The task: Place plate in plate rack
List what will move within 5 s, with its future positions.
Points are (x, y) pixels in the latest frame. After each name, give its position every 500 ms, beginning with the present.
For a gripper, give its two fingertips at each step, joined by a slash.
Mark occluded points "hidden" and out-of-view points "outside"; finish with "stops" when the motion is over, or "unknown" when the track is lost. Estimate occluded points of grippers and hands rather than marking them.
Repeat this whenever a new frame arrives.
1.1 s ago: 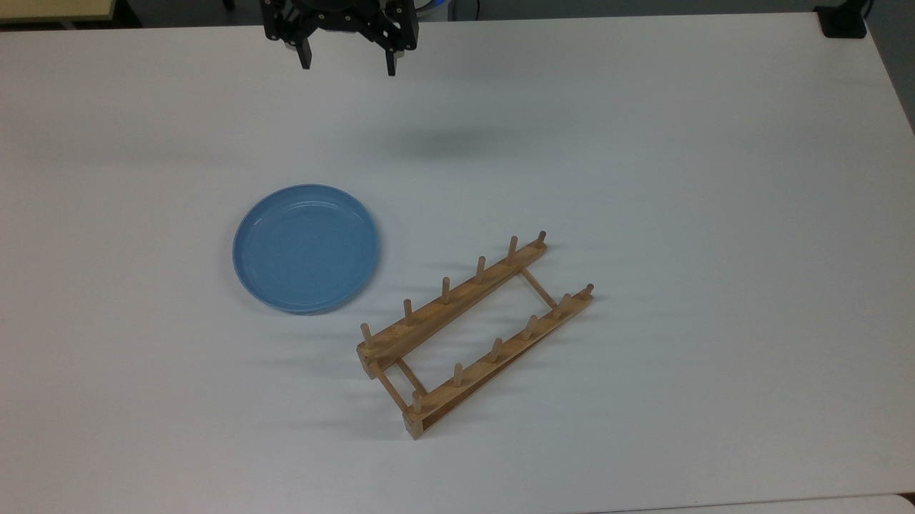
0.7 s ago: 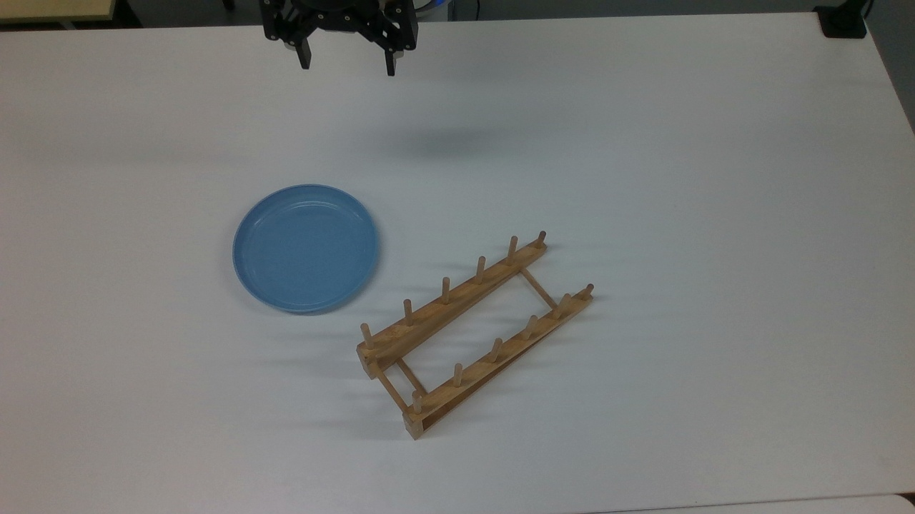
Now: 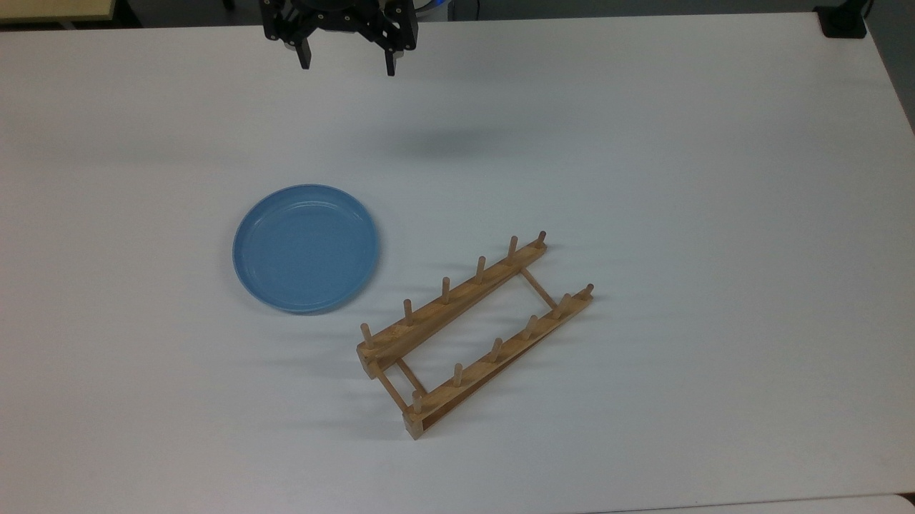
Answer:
gripper: (311, 64)/(389, 71) (309, 65)/(387, 71) (275, 102)/(350, 110) (243, 180)/(312, 191) (209, 206)/(275, 212) (213, 245)/(271, 250) (228, 257)/(270, 259) (234, 263)/(261, 264) (227, 261)/(250, 262) (229, 261)/(240, 262) (226, 260)/(235, 260)

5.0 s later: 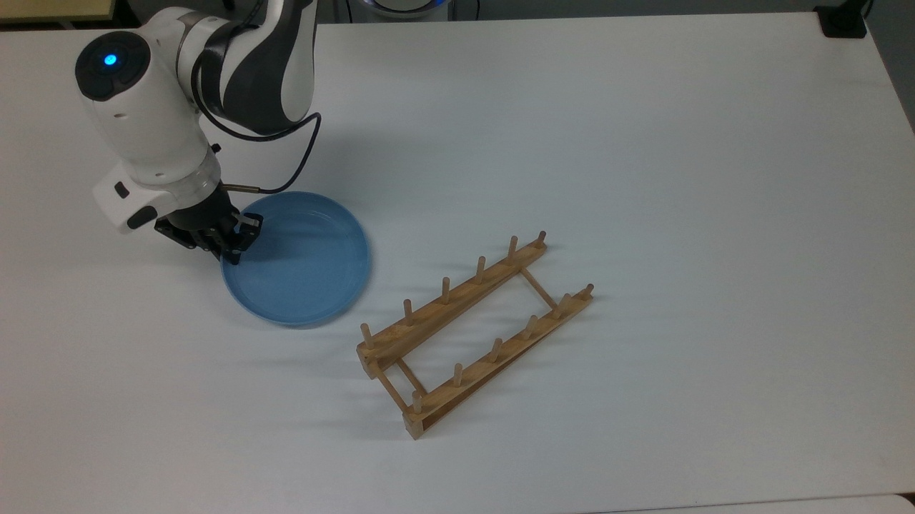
blue plate: (296, 260) (266, 264) (218, 268) (259, 279) (334, 312) (379, 332) (396, 343) (405, 353) (405, 344) stops
gripper: (226, 260)/(235, 260) (197, 248)/(202, 249) (122, 235)/(129, 235) (143, 237)/(152, 238) (249, 263)/(258, 263) (294, 302)/(302, 302) (318, 308)/(325, 308) (339, 322)/(351, 322) (320, 306)/(400, 319) (400, 262)/(479, 287) (357, 128)/(434, 140)

